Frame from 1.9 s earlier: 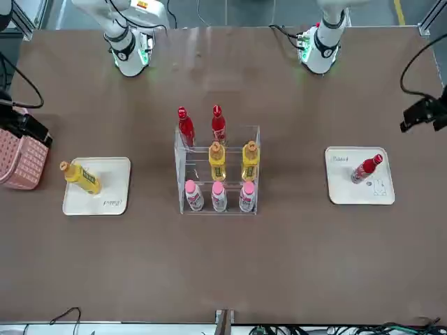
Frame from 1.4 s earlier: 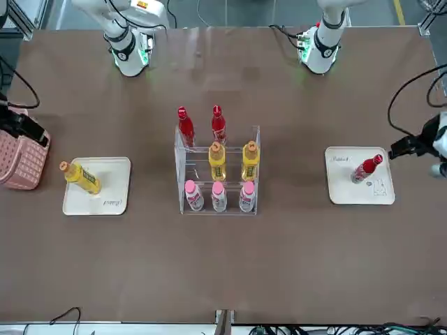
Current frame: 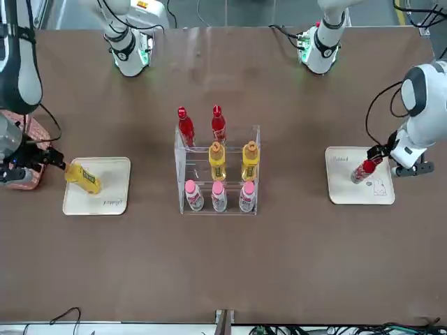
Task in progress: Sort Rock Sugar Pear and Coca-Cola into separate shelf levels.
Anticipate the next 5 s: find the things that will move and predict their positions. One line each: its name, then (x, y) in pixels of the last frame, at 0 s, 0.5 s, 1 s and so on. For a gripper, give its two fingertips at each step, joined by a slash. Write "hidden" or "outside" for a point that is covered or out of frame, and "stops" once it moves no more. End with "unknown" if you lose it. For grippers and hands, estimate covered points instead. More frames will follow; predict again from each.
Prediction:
red Coca-Cola bottle: (366, 170) (366, 170) (366, 170) (371, 168) (363, 158) (331, 138) (296, 119) (274, 120) (255, 125) (251, 128) (249, 131)
left gripper: (64, 170)/(65, 161) (73, 170)/(74, 163) (75, 170)/(76, 162) (75, 169)/(77, 162) (73, 169)/(74, 162) (71, 170)/(72, 163) (71, 170)/(72, 164) (70, 171)/(72, 164) (70, 171)/(71, 165) (71, 171)/(73, 165) (68, 167)/(70, 160)
right gripper: (368, 154)/(373, 161) (366, 156)/(372, 163) (368, 156)/(373, 163) (375, 156)/(380, 162) (368, 145)/(374, 152) (332, 123)/(340, 129) (292, 103)/(302, 106) (269, 105)/(279, 108) (250, 112)/(260, 115) (246, 116)/(256, 119) (243, 119)/(253, 122)

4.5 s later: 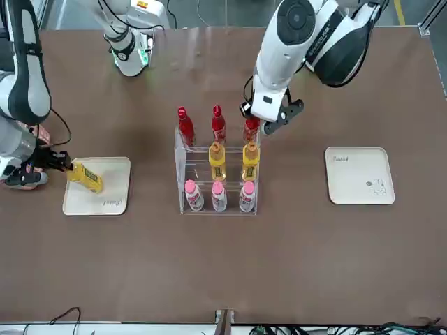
yellow pear drink bottle: (84, 177) (83, 172) (86, 169) (97, 163) (122, 159) (146, 159) (164, 158) (177, 156) (186, 158) (190, 158) (190, 159)
left gripper: (71, 171)/(73, 165) (68, 167)/(70, 160) (71, 161)/(72, 154) (79, 154)/(83, 146) (103, 148)/(111, 140) (129, 147)/(139, 141) (151, 146)/(160, 141) (167, 145)/(175, 141) (177, 148)/(186, 144) (181, 150)/(191, 145) (180, 152)/(189, 148)
right gripper: (246, 116)/(256, 119) (243, 119)/(253, 122) (244, 126)/(253, 129) (243, 128)/(254, 130) (243, 130)/(254, 133) (285, 145)/(291, 151) (343, 158)/(348, 166) (371, 145)/(374, 153) (382, 130)/(385, 138) (384, 118)/(387, 126) (382, 120)/(385, 128)

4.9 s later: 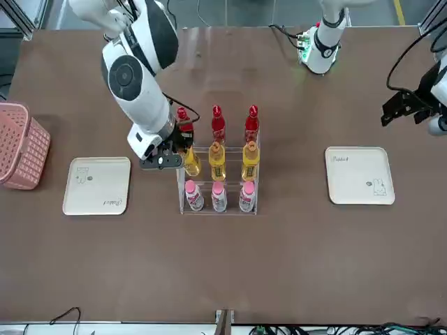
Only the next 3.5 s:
left gripper: (181, 151)/(190, 147) (178, 154)/(187, 151) (179, 157)/(188, 153) (150, 167)/(157, 162) (113, 179)/(118, 172) (76, 191)/(79, 183) (26, 148)/(30, 142) (22, 141)/(27, 135)

